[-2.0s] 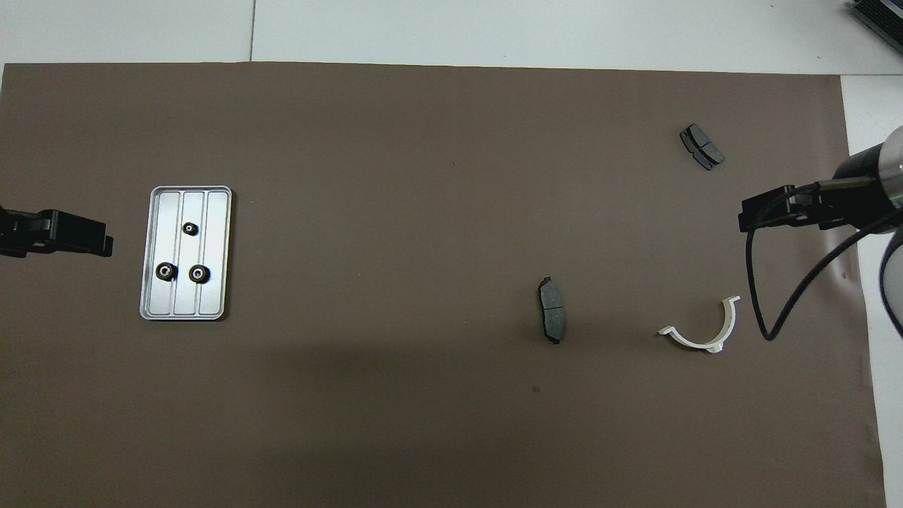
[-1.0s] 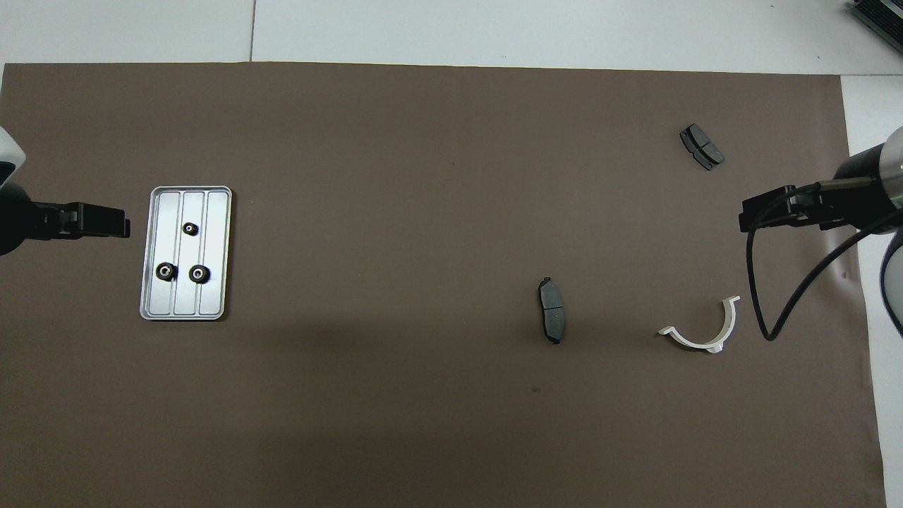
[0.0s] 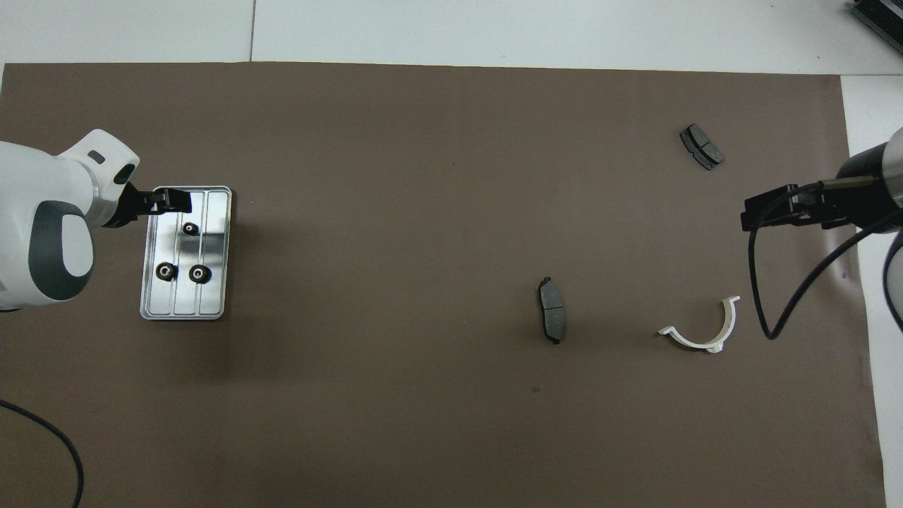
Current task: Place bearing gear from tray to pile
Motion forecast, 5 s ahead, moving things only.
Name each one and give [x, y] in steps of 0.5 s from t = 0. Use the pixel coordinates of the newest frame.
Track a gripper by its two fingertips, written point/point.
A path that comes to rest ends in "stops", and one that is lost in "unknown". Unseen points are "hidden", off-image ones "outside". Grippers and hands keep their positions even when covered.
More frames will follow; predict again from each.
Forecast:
small black bearing gear: [190, 229] [190, 229] [190, 229] [190, 229] [190, 229] [190, 226] [181, 204] [323, 174] [426, 185] [436, 193] hidden
robot's left gripper: [183, 204]/[133, 212] [198, 217]/[156, 223] [197, 226]/[173, 230] [201, 227]/[177, 230] [197, 230]/[176, 233] [192, 232]/[180, 234] [183, 209]/[170, 211] [320, 185]/[308, 190] [416, 193]/[405, 199] [427, 198]/[417, 203] [440, 203]/[407, 219]
robot's right gripper: [823, 219]/[748, 221] [823, 219]/[748, 221] [823, 219]/[748, 221] [823, 219]/[748, 221] [823, 219]/[749, 221] [824, 219]/[749, 221] [824, 219]/[749, 221] [797, 207]/[722, 203] [764, 211]/[692, 209] [754, 223]/[684, 222] [748, 234]/[679, 233]

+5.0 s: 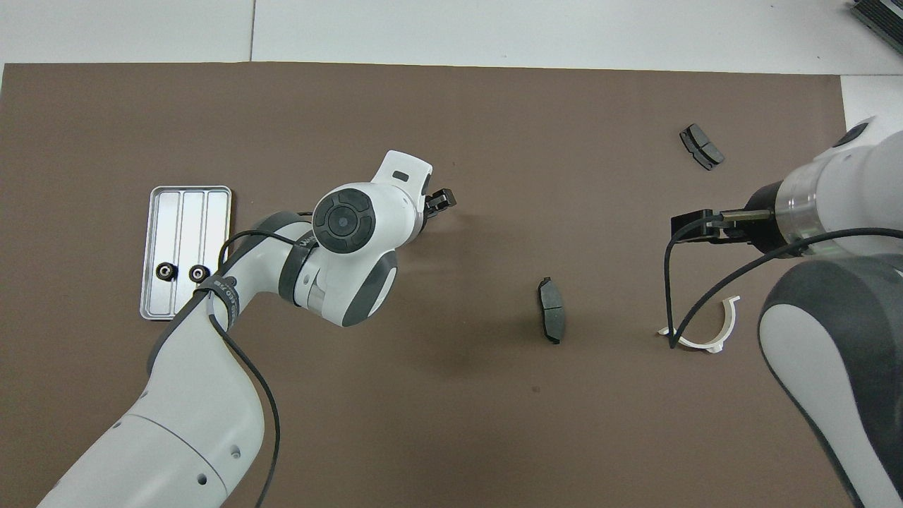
large black bearing gear: [199, 274] hidden [199, 274] [199, 274] [199, 274] [199, 274] [200, 272] [201, 270] [196, 263] [203, 235] [342, 223]
robot's left gripper: [440, 202]/[405, 218] [332, 168]/[280, 193] [233, 199]/[179, 222] [208, 233]/[160, 258] [212, 248]/[168, 272] [211, 256]/[180, 274] [207, 258]/[188, 269] [206, 258]/[190, 267] [200, 252]/[183, 260] [209, 223]/[190, 229] [354, 214]/[336, 220]
robot's right gripper: [747, 234]/[679, 234] [685, 204]/[623, 207] [586, 167]/[530, 170] [493, 171]/[442, 171] [453, 187]/[404, 187] [445, 198]/[398, 200] [440, 203]/[413, 204] [435, 204]/[416, 204] [433, 205]/[421, 205] [520, 166]/[507, 168] [631, 148]/[618, 151]

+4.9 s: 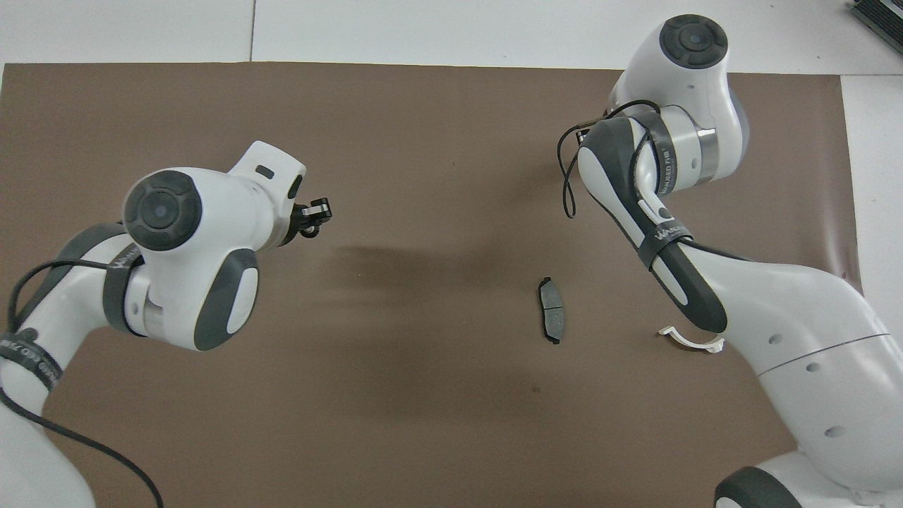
large black bearing gear: [312, 229] [440, 204] hidden [450, 213] [450, 213] hidden hidden hidden hidden hidden hidden
large black bearing gear: hidden [167, 271] [167, 271] [167, 271] [167, 271] [167, 271] [167, 271] [167, 271] [167, 269] [168, 257] [222, 232]
robot's left gripper: [314, 216]/[296, 222] [442, 193]/[426, 199] [462, 204]/[435, 215] [399, 174]/[350, 199] [262, 175]/[216, 208] [176, 217]/[134, 252] [175, 240]/[138, 276] [180, 251]/[147, 283] [177, 258]/[155, 280] [173, 257]/[159, 270] [215, 211]/[198, 223]
robot's right gripper: [611, 147]/[598, 150] [667, 164]/[655, 167] [689, 160]/[653, 168] [625, 160]/[579, 167] [503, 182]/[453, 182] [475, 200]/[428, 201] [473, 207]/[437, 208] [465, 205]/[448, 206] [517, 182]/[500, 184] [630, 161]/[612, 164] [663, 200]/[645, 202]

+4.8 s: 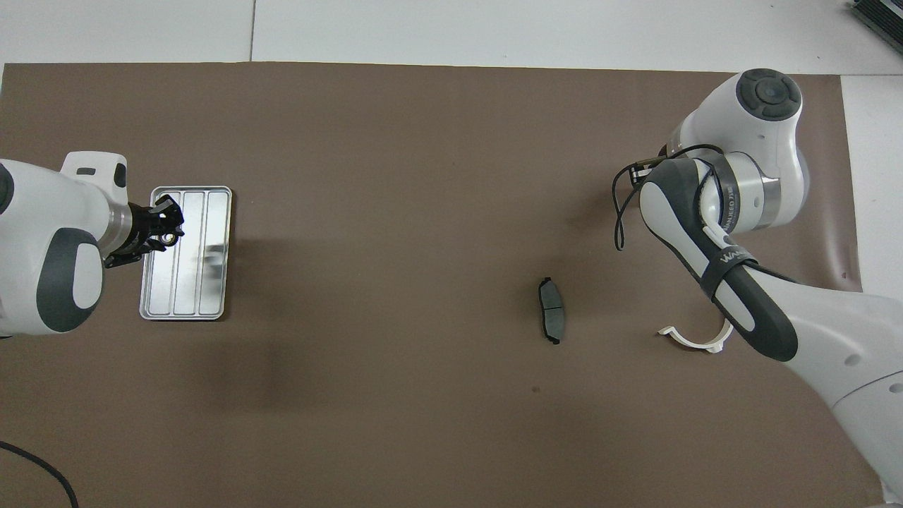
large black bearing gear: [168, 238] [312, 222] [419, 210] hidden hidden hidden hidden hidden hidden hidden hidden
robot's left gripper: [176, 230]/[161, 243] [309, 208]/[291, 216] [434, 208]/[417, 214] [455, 214]/[430, 222] [437, 195]/[390, 213] [297, 177]/[239, 184] [189, 189]/[129, 186] [114, 203]/[44, 197] [107, 237]/[30, 226] [100, 243]/[18, 233] [100, 248]/[18, 238]
robot's right gripper: [660, 184]/[643, 186] [674, 209]/[648, 213] [671, 194]/[625, 200] [586, 180]/[540, 183] [541, 183]/[498, 184] [466, 204]/[427, 205] [452, 207]/[415, 209] [455, 211]/[425, 213] [454, 213]/[436, 214] [480, 199]/[464, 201] [581, 156]/[565, 160]

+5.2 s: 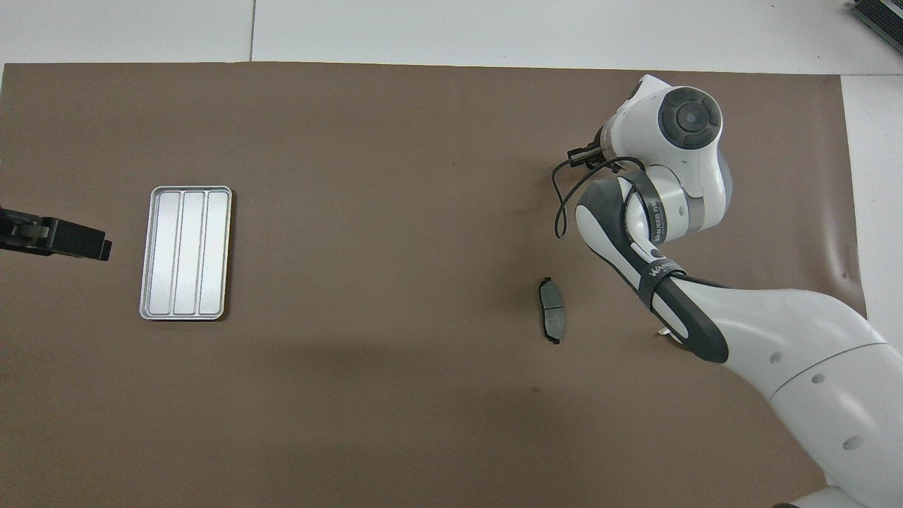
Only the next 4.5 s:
robot's left gripper: [101, 249]/[20, 240] [101, 250]/[20, 241] [81, 251]/outside [96, 252]/[15, 244] [100, 252]/[20, 244] [93, 251]/[12, 244] [134, 239]/[55, 232] [121, 243]/[40, 239] [111, 233]/[31, 229] [105, 239]/[26, 233]
robot's right gripper: [601, 150]/[585, 155] [628, 140]/[612, 145] [659, 129]/[615, 142] [728, 139]/[673, 151] [807, 171]/[742, 180] [846, 221]/[776, 224] [827, 245]/[750, 249] [800, 248]/[724, 256] [785, 252]/[708, 260] [804, 251]/[727, 256]

